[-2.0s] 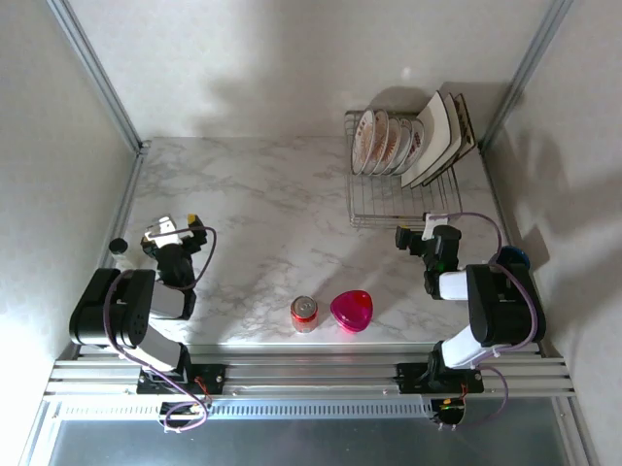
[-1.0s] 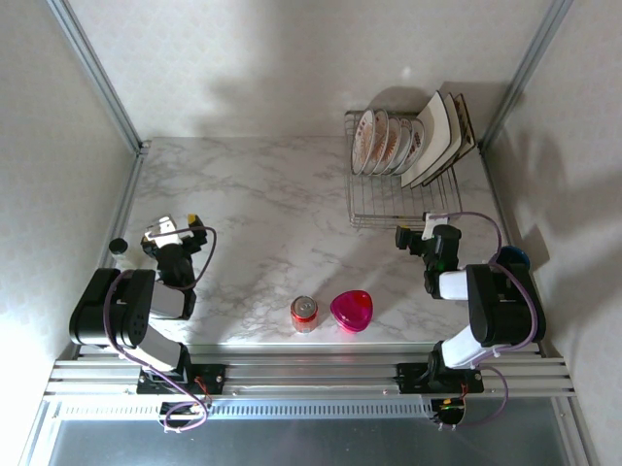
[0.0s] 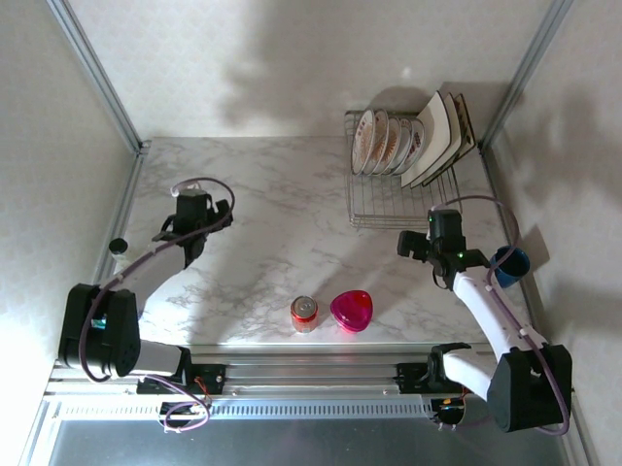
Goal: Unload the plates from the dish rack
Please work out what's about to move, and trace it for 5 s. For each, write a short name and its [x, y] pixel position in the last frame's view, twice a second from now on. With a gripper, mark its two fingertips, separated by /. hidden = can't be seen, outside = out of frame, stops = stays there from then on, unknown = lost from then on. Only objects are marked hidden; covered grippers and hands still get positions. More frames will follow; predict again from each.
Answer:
white plate with orange sunburst: [363, 142] [363, 142] [363, 142] [363, 142] [363, 142] [363, 142] [363, 141] [363, 123] [350, 129] [331, 156] [323, 148]
robot's left gripper: [187, 218]/[220, 207] [196, 224]/[230, 217] [196, 214]/[230, 209] [196, 214]/[230, 209] [197, 214]/[231, 209] [196, 213]/[231, 208] [195, 212]/[230, 208] [195, 213]/[230, 208] [197, 205]/[232, 200] [211, 182]/[244, 178] [252, 171]/[270, 163]
robot's right gripper: [407, 241]/[442, 247] [389, 166]/[427, 169] [361, 137]/[392, 134] [358, 138]/[379, 134] [361, 133]/[375, 131] [372, 130]/[374, 130] [372, 129]/[375, 129] [381, 100]/[384, 100] [375, 136]/[377, 137] [357, 158]/[358, 159] [348, 149]/[349, 151]

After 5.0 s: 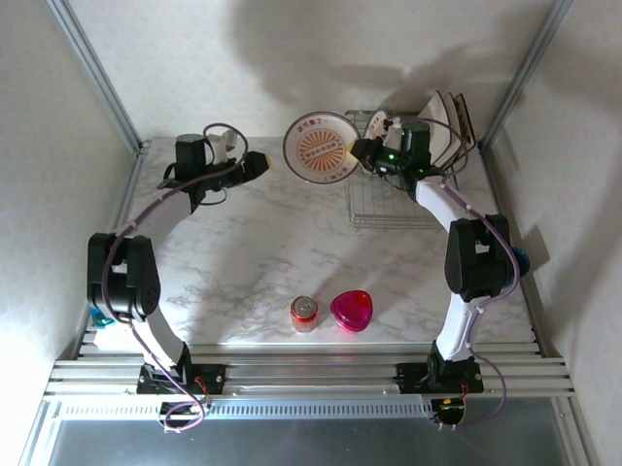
white plate with orange sunburst: [323, 148] [298, 152] [296, 154] [293, 156] [256, 158] [209, 159] [182, 168] [182, 178] stops
robot's left gripper: [253, 171]/[270, 163] [270, 175]/[280, 168] [275, 170]/[275, 169] [272, 170]/[273, 169] [229, 174]/[229, 173] [191, 180]/[191, 178] [183, 192]/[183, 191] [185, 203]/[184, 201] [184, 198]/[183, 197] [183, 200]/[182, 198] [180, 202]/[177, 183]
robot's right gripper: [347, 149]/[348, 151] [324, 152]/[325, 153] [321, 153]/[322, 154] [315, 145]/[332, 159] [359, 139]/[392, 144] [386, 156]/[422, 153] [386, 164]/[421, 161] [381, 175]/[416, 171] stops

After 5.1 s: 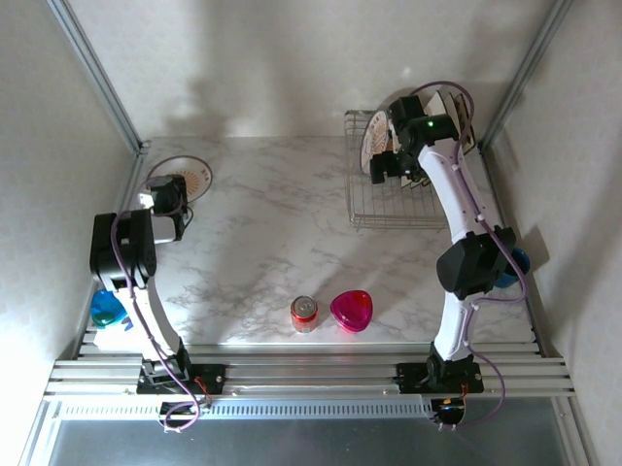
white plate with orange sunburst: [375, 143] [375, 143] [375, 143] [375, 143] [375, 143] [375, 143] [373, 143] [374, 135] [377, 126] [380, 116] [343, 159]
robot's left gripper: [179, 204]/[177, 181] [172, 217]/[176, 187] [170, 179]/[197, 158] [185, 154]/[220, 151] [195, 169]/[228, 170] stops
robot's right gripper: [381, 178]/[418, 174] [376, 180]/[412, 177] [373, 162]/[409, 159] [368, 142]/[403, 139] [368, 141]/[394, 139] [372, 132]/[389, 132] [377, 133]/[386, 133] [384, 132]/[387, 132] [394, 118]/[397, 118] [397, 107]/[400, 107] [368, 156]/[371, 156]

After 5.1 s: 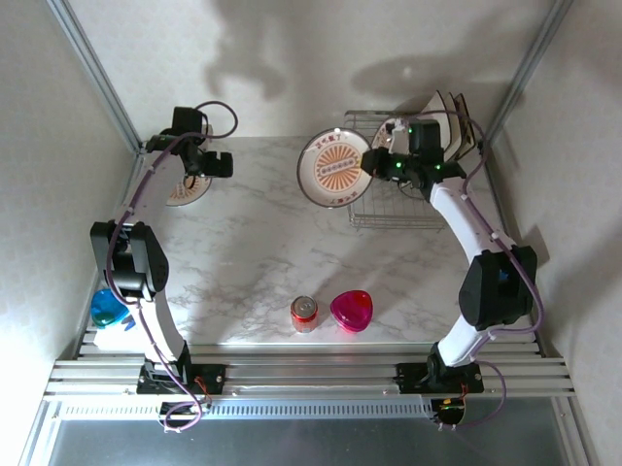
white plate with orange sunburst: [335, 168] [328, 168] [325, 161] [319, 159] [313, 157] [311, 155] [310, 150] [228, 147] [193, 161] [172, 179] [172, 173]
robot's left gripper: [191, 168]/[225, 168] [212, 168]/[243, 166] [260, 163]/[276, 161] [281, 171]/[291, 168] [286, 163]/[289, 162] [288, 162]/[289, 162] [283, 157]/[283, 156] [209, 163]/[210, 162] [161, 194]/[162, 192] [166, 201]/[166, 200] [167, 194]/[168, 193]
robot's right gripper: [360, 162]/[362, 163] [353, 163]/[355, 164] [349, 157]/[350, 158] [338, 154]/[339, 155] [337, 154]/[338, 155] [329, 145]/[342, 153] [348, 144]/[374, 153] [410, 170]/[448, 171] [413, 177]/[451, 176] [412, 181]/[449, 180] [411, 184]/[447, 182]

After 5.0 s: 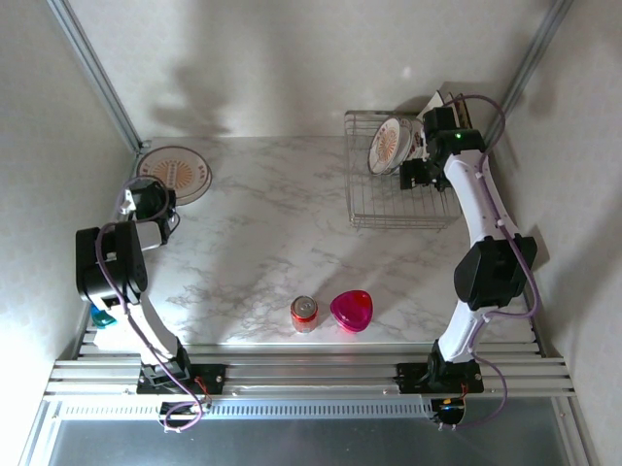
robot's left gripper: [167, 194]/[168, 192] [168, 191]/[168, 190] [170, 197]/[170, 196] [171, 198]/[171, 197] [171, 200]/[171, 194] [168, 202]/[172, 186] [163, 206]/[171, 178] [160, 207]/[172, 179] [179, 159]/[213, 149] [194, 172]/[228, 171] [195, 172]/[229, 172]
robot's right gripper: [411, 184]/[447, 182] [410, 184]/[447, 182] [410, 184]/[446, 182] [409, 184]/[446, 183] [407, 184]/[443, 183] [407, 184]/[443, 182] [405, 185]/[441, 184] [401, 182]/[437, 181] [385, 151]/[421, 148] [372, 145]/[405, 142] [374, 142]/[402, 140]

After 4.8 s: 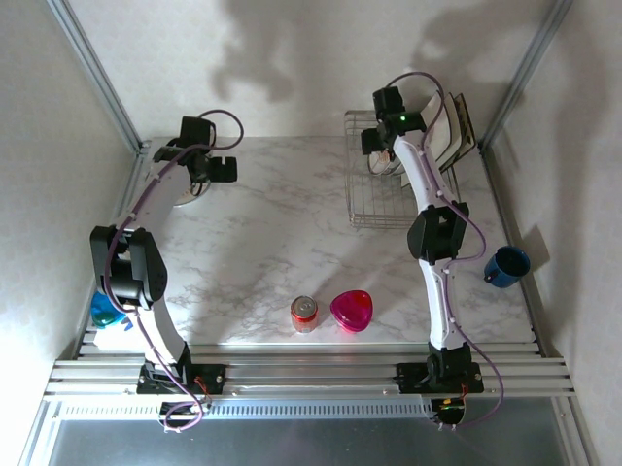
white plate with orange sunburst: [385, 146] [385, 146] [384, 145] [382, 145] [381, 145] [384, 143] [386, 136] [388, 120] [371, 142] [351, 162] [341, 161]
robot's right gripper: [373, 146]/[402, 143] [377, 137]/[404, 137] [381, 134]/[397, 135] [383, 135]/[393, 135] [387, 135]/[391, 136] [390, 136]/[393, 136] [398, 125]/[401, 125] [402, 112]/[405, 112] [393, 143]/[396, 144] [370, 166]/[371, 167] [366, 161]/[367, 162]

